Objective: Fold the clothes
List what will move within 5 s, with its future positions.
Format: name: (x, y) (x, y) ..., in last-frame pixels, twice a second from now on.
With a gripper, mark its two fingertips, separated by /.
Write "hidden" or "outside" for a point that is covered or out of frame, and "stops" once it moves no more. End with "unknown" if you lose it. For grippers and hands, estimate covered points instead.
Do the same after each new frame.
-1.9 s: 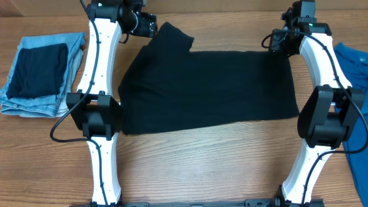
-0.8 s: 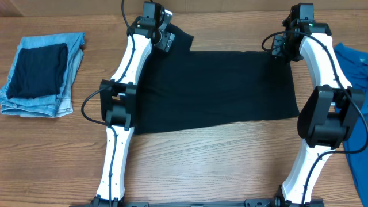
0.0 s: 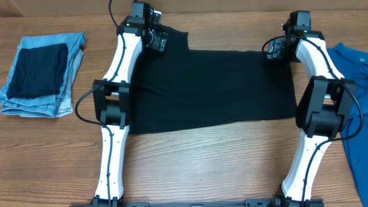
robot's left gripper: (143, 38)/(163, 43) (153, 41)/(157, 42) (150, 32)/(154, 33) (141, 22)/(161, 27) (140, 31)/(156, 32) (147, 29)/(149, 29) (146, 25)/(146, 25) (144, 34)/(144, 34) (140, 39)/(140, 39) (141, 47)/(141, 47) (144, 57)/(144, 57)
robot's right gripper: (272, 55)/(293, 56) (278, 58)/(284, 58) (277, 52)/(287, 53) (269, 47)/(287, 48) (270, 50)/(282, 50) (276, 51)/(276, 51) (275, 50)/(275, 50) (279, 40)/(279, 40) (276, 50)/(276, 50) (275, 53)/(275, 53) (276, 53)/(277, 53)

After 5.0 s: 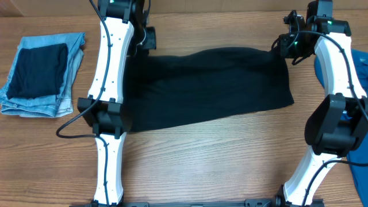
black t-shirt: (202, 89) (201, 93) (200, 98) (199, 105) (198, 108) (198, 109) (198, 109) (198, 109) (198, 109) (197, 107) (195, 99)
robot's left gripper: (145, 54)/(145, 54) (141, 80)/(141, 80) (136, 88)/(136, 88) (135, 114)/(135, 114) (132, 122)/(133, 122) (124, 122)/(146, 122) (131, 93)/(146, 92) (155, 109)/(155, 109) (150, 119)/(151, 119) (146, 123)/(147, 123) (143, 99)/(144, 99)
robot's right gripper: (277, 52)/(277, 52) (280, 70)/(280, 70) (283, 80)/(283, 80) (284, 92)/(284, 92) (281, 99)/(281, 99) (270, 98)/(294, 102) (262, 76)/(274, 77) (254, 94)/(254, 94) (254, 93)/(254, 93) (254, 92)/(254, 92) (253, 90)/(253, 90)

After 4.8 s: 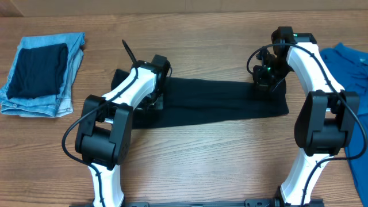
robot's left gripper: (144, 111)/(144, 111) (142, 84)/(145, 85) (159, 76)/(162, 76) (160, 80)/(164, 80) (157, 101)/(158, 101) (148, 86)/(159, 87) (149, 78)/(159, 88) (153, 82)/(159, 91) (150, 81)/(158, 93) (152, 93)/(152, 94) (155, 103)/(156, 104)
robot's right gripper: (254, 92)/(254, 92) (253, 85)/(253, 85) (252, 98)/(252, 98) (261, 108)/(261, 108) (270, 106)/(270, 106) stops

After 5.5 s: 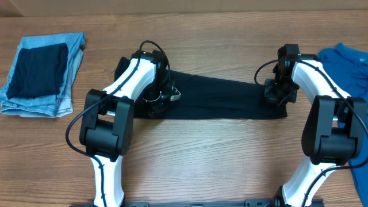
robot's left gripper: (153, 116)/(155, 117) (154, 79)/(166, 89) (144, 91)/(145, 91) (136, 99)/(138, 99) (124, 88)/(124, 88) (119, 93)/(126, 93) (109, 104)/(131, 103) (119, 115)/(136, 111) (128, 114)/(130, 114) (129, 118)/(130, 118) (141, 114)/(141, 114)
robot's right gripper: (269, 103)/(272, 104) (267, 90)/(283, 92) (263, 92)/(265, 92) (255, 107)/(255, 107) (260, 104)/(261, 104) (257, 104)/(264, 104) (251, 101)/(265, 103) stops

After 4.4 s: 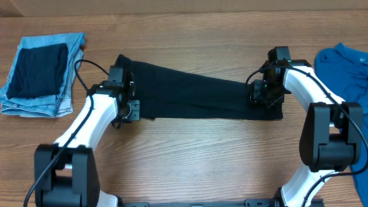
robot's left gripper: (128, 118)/(128, 118) (138, 117)/(139, 117) (143, 104)/(143, 104) (142, 91)/(145, 91) (124, 104)/(126, 104) (117, 103)/(117, 103) (104, 79)/(133, 75) stops
robot's right gripper: (249, 101)/(263, 103) (249, 101)/(263, 103) (248, 101)/(262, 103) (248, 102)/(262, 103) (248, 102)/(262, 103) (248, 102)/(262, 104) (246, 82)/(272, 85) (246, 82)/(272, 85) (246, 82)/(272, 85) (230, 73)/(251, 75) (180, 120)/(194, 103)

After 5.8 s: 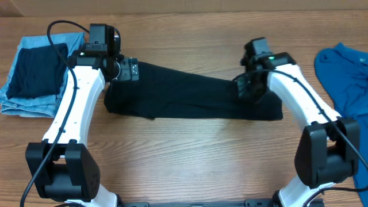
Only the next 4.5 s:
robot's left gripper: (104, 77)/(133, 73) (141, 88)/(145, 89) (153, 117)/(156, 120) (147, 110)/(155, 119) (147, 111)/(156, 120) (148, 114)/(152, 119) (151, 103)/(153, 104) (155, 105)/(162, 112) (163, 83)/(177, 96) (110, 47)/(141, 48)
robot's right gripper: (243, 95)/(243, 95) (262, 89)/(262, 89) (262, 88)/(262, 88) (262, 88)/(262, 88) (262, 88)/(262, 88) (261, 88)/(263, 88) (261, 89)/(263, 89) (261, 89)/(263, 89) (257, 89)/(266, 91) (251, 85)/(275, 89)

